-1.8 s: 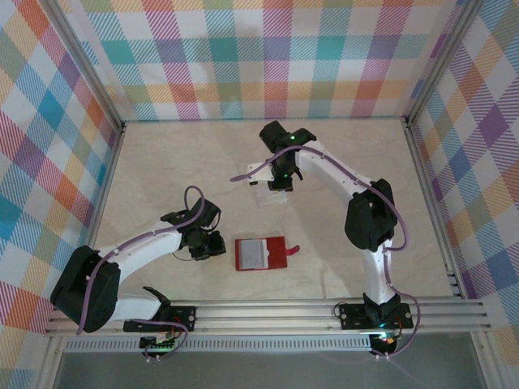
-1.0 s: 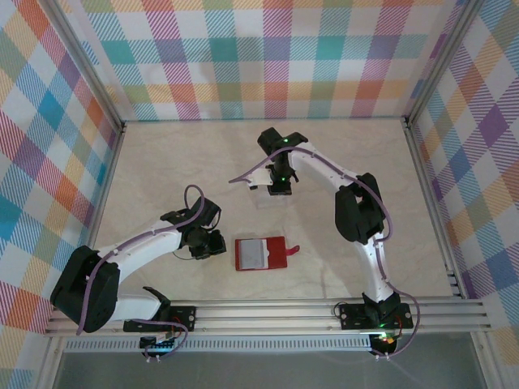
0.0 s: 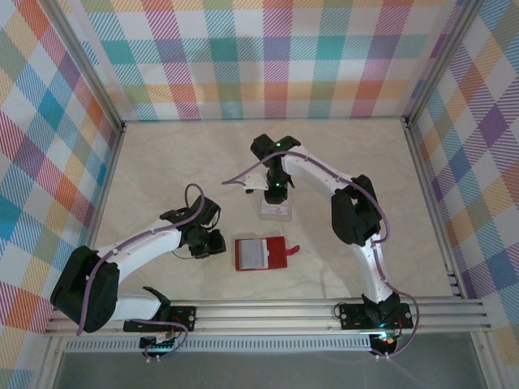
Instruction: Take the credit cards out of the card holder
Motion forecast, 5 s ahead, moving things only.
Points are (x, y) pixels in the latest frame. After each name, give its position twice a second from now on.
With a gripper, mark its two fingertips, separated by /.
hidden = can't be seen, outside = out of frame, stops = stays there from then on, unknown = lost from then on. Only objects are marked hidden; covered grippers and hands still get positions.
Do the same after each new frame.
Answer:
robot's left gripper: (216, 251)/(221, 250) (216, 251)/(221, 250) (218, 251)/(223, 250) (219, 250)/(225, 249) (224, 247)/(229, 245) (239, 246)/(241, 245) (242, 251)/(244, 250) (243, 251)/(244, 251) stops
robot's right gripper: (274, 201)/(274, 197) (276, 207)/(276, 202) (272, 194)/(273, 186) (273, 199)/(274, 190) (273, 197)/(275, 186) (276, 208)/(284, 203) (268, 232)/(274, 233) (262, 247)/(264, 248) (264, 251)/(265, 251) stops

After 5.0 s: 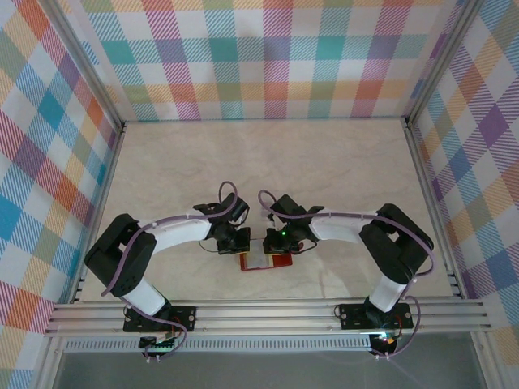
robot's left gripper: (246, 251)/(246, 251) (238, 251)/(240, 251) (235, 256)/(235, 256) (235, 257)/(235, 257) (235, 257)/(236, 257) (235, 257)/(236, 257) (235, 257)/(236, 257) (240, 249)/(240, 249) (240, 244)/(241, 244) (246, 246)/(247, 246) (248, 247)/(249, 247)
robot's right gripper: (265, 252)/(267, 252) (257, 247)/(260, 247) (241, 252)/(244, 252) (245, 256)/(247, 256) (250, 252)/(261, 251) (264, 248)/(277, 246) (276, 248)/(286, 246) (283, 259)/(294, 258) (279, 252)/(290, 251) (261, 249)/(267, 249) (260, 249)/(265, 250)

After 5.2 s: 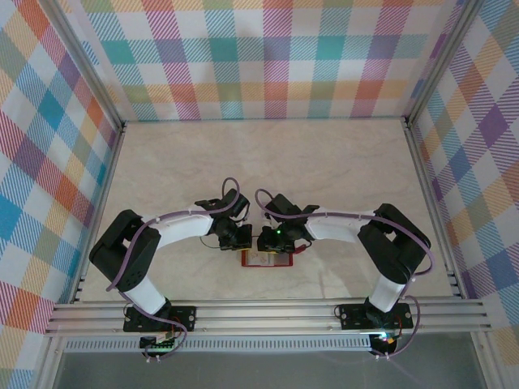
pale pink credit card: (258, 251) (259, 251) (259, 251) (261, 251) (265, 250) (270, 249) (281, 244) (282, 226) (283, 212) (281, 210) (278, 209)
robot's left gripper: (248, 247)/(249, 247) (247, 248)/(247, 248) (249, 247)/(250, 247) (249, 249)/(250, 249) (249, 249)/(250, 249) (250, 249)/(250, 249) (250, 249)/(250, 249) (247, 247)/(248, 247) (243, 248)/(244, 248) (237, 253)/(238, 253) (235, 253)/(237, 253)
robot's right gripper: (261, 249)/(266, 250) (264, 248)/(270, 249) (269, 245)/(275, 246) (266, 248)/(271, 249) (266, 249)/(268, 249) (274, 244)/(274, 244) (282, 238)/(283, 238) (285, 221)/(285, 221) (280, 208)/(280, 207) (276, 200)/(276, 200) (277, 206)/(277, 206)

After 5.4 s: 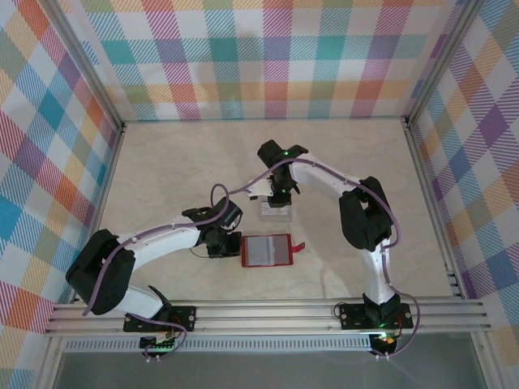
robot's right gripper: (275, 204)/(274, 201) (274, 199)/(273, 193) (270, 193)/(275, 187) (274, 217)/(278, 217) (265, 231)/(266, 232) (254, 242)/(255, 243) (248, 246)/(249, 247) (247, 247)/(252, 248) (252, 247)/(258, 248) (261, 248)/(268, 249) (268, 247)/(276, 247)

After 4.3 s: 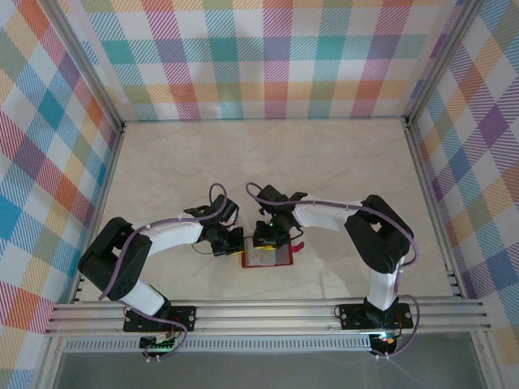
robot's left gripper: (242, 250)/(242, 250) (242, 250)/(242, 250) (242, 250)/(242, 250) (241, 250)/(241, 249) (245, 241)/(245, 241) (247, 248)/(247, 248) (247, 248)/(247, 248) (246, 248)/(247, 248) (246, 248)/(247, 248) (245, 248)/(246, 248) (252, 250)/(253, 250)
robot's right gripper: (257, 247)/(264, 248) (266, 248)/(273, 249) (272, 247)/(280, 246) (285, 245)/(294, 244) (268, 239)/(276, 238) (264, 241)/(271, 242) (259, 244)/(266, 245) (258, 246)/(265, 247) (261, 245)/(268, 247) stops

